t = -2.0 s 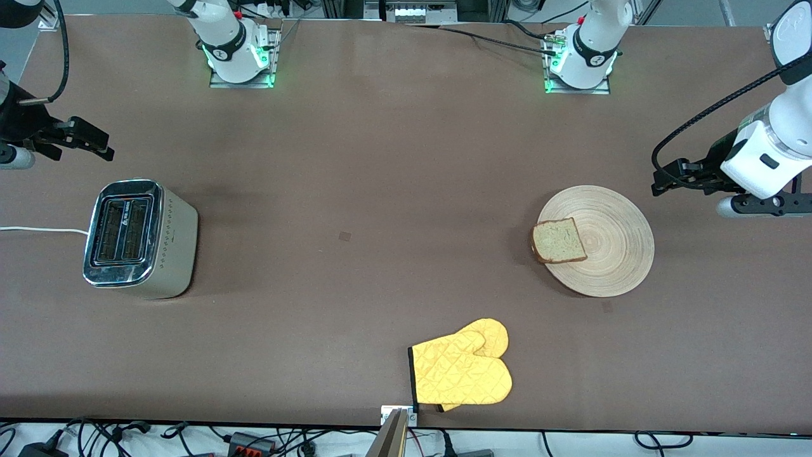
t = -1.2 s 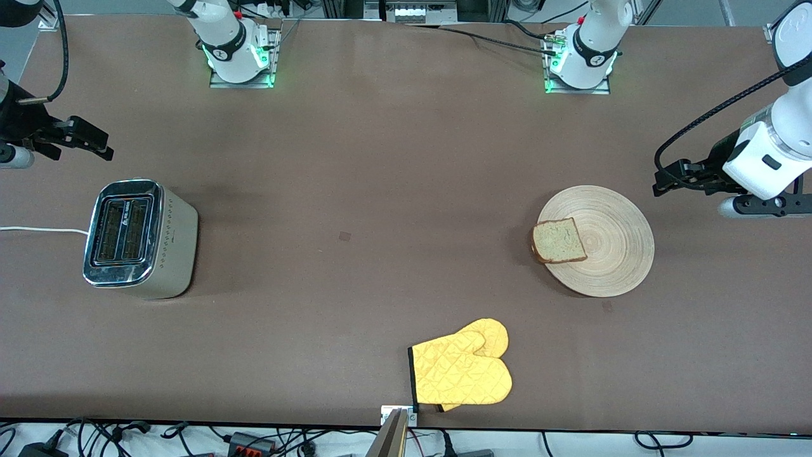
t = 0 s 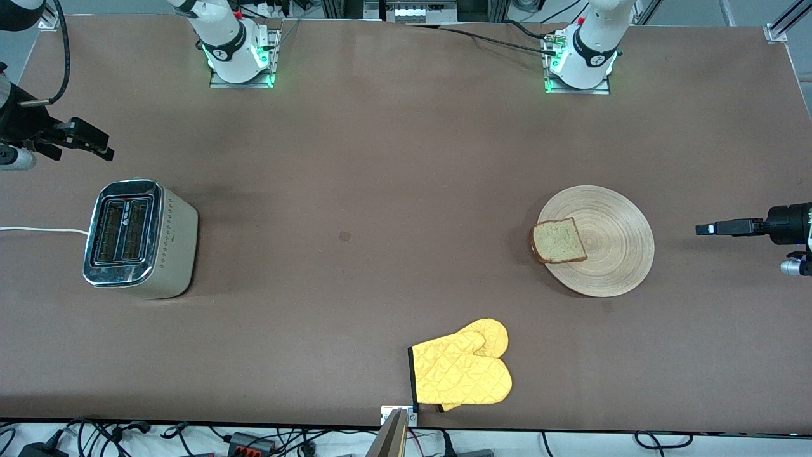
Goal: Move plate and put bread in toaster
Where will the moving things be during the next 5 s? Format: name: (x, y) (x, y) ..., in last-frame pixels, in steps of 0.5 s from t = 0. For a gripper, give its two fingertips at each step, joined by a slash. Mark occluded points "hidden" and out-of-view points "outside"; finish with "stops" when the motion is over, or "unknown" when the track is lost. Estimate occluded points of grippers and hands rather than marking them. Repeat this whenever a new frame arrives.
round wooden plate: (595, 241) (595, 241) (595, 241) (595, 241) (595, 241) (573, 241) (522, 236) (470, 231) (420, 224) (385, 221) (375, 223)
slice of bread: (558, 241) (558, 241) (558, 241) (558, 241) (558, 241) (535, 242) (482, 235) (429, 227) (379, 219) (345, 216) (336, 219)
robot's left gripper: (696, 230)/(715, 231) (683, 233)/(695, 235) (666, 237)/(675, 240) (646, 237)/(654, 240) (634, 234)/(640, 237) (617, 236)/(618, 237) (578, 241)/(579, 242) (516, 234)/(516, 235) (466, 227)/(466, 228) (428, 224)/(429, 225) (418, 224)/(419, 225)
robot's right gripper: (61, 156)/(109, 157) (63, 157)/(111, 158) (64, 158)/(112, 159) (63, 159)/(111, 160) (62, 160)/(110, 160) (61, 160)/(109, 159) (60, 160)/(109, 159) (61, 160)/(109, 160) (102, 181)/(147, 177) (158, 205)/(197, 199) (204, 211)/(242, 204)

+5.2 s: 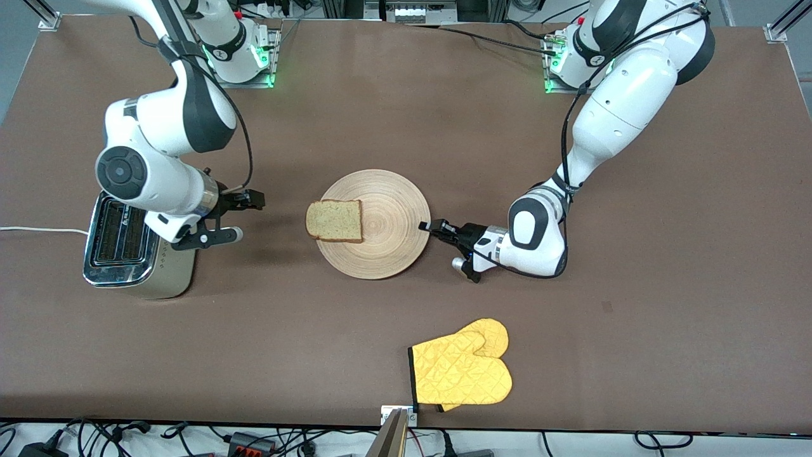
round wooden plate: (373, 223) (396, 227) (405, 230) (412, 234) stops
slice of bread: (335, 221) (359, 219) (368, 223) (375, 228) (381, 232) (381, 232) (380, 233) (377, 233) (375, 234) (344, 233) (254, 227)
robot's left gripper: (419, 226)/(421, 228) (446, 243)/(451, 247) (472, 244)/(477, 249) (483, 244)/(488, 250) (563, 241)/(566, 247) (663, 178)/(682, 196) (665, 184)/(702, 209) (643, 174)/(684, 201) (645, 176)/(690, 198) (660, 177)/(710, 183) (649, 176)/(696, 181)
robot's right gripper: (219, 212)/(257, 206) (252, 214)/(284, 211) (273, 216)/(300, 215) (275, 218)/(302, 217) (298, 222)/(324, 222) (323, 230)/(348, 230) (341, 230)/(364, 231) (347, 232)/(361, 232) (355, 235)/(357, 235) (325, 231)/(328, 231) (231, 223)/(234, 223)

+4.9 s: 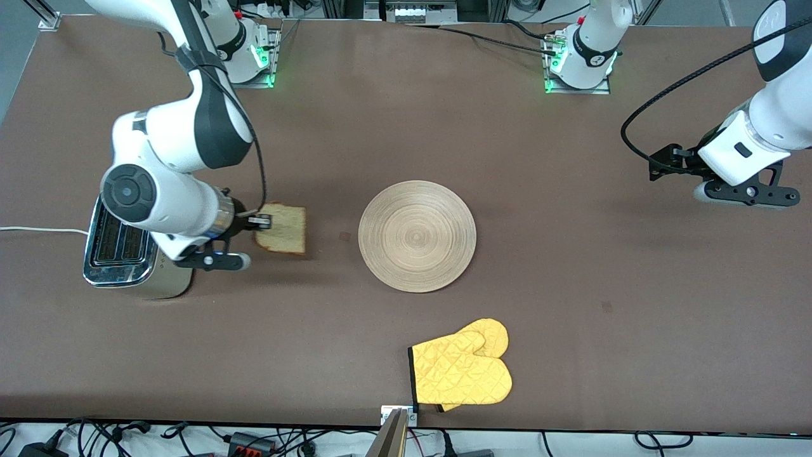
slice of bread: (279, 228) (172, 221) (109, 223) (113, 233) (113, 226) (114, 221) (119, 229) (121, 230) (122, 230) stops
robot's left gripper: (652, 176)/(701, 181) (648, 179)/(695, 184) (648, 179)/(695, 184) (640, 181)/(686, 177) (644, 181)/(691, 177) (645, 181)/(692, 176) (645, 181)/(692, 176) (645, 181)/(692, 176) (652, 186)/(693, 181) (662, 189)/(705, 187) (663, 188)/(710, 187)
robot's right gripper: (256, 225)/(259, 226) (150, 215)/(154, 215) (74, 211)/(79, 211) (84, 226)/(89, 226) (86, 219)/(91, 219) (85, 212)/(89, 212) (91, 222)/(96, 222) (92, 226)/(96, 227) (99, 228)/(103, 228) (113, 225)/(117, 225) (118, 223)/(121, 223)

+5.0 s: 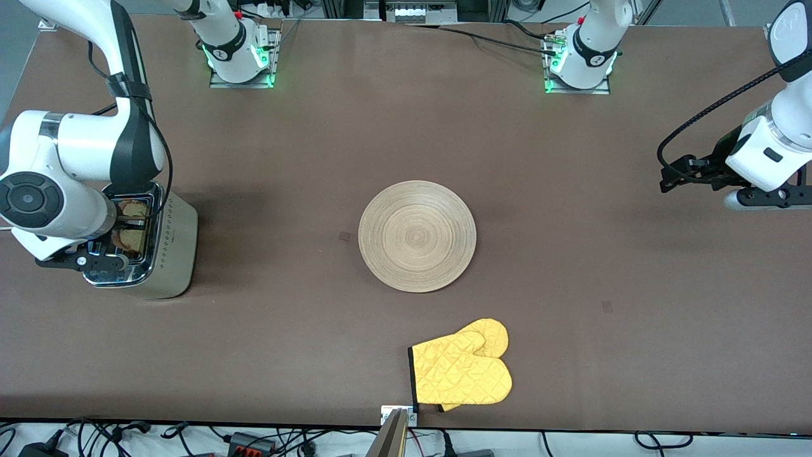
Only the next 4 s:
robot's right gripper: (118, 223)/(121, 223) (105, 215)/(130, 218) (74, 218)/(125, 222) (70, 208)/(121, 212) (67, 206)/(117, 210) (46, 211)/(95, 215) (50, 196)/(99, 200) (59, 167)/(107, 169) (58, 162)/(107, 164)

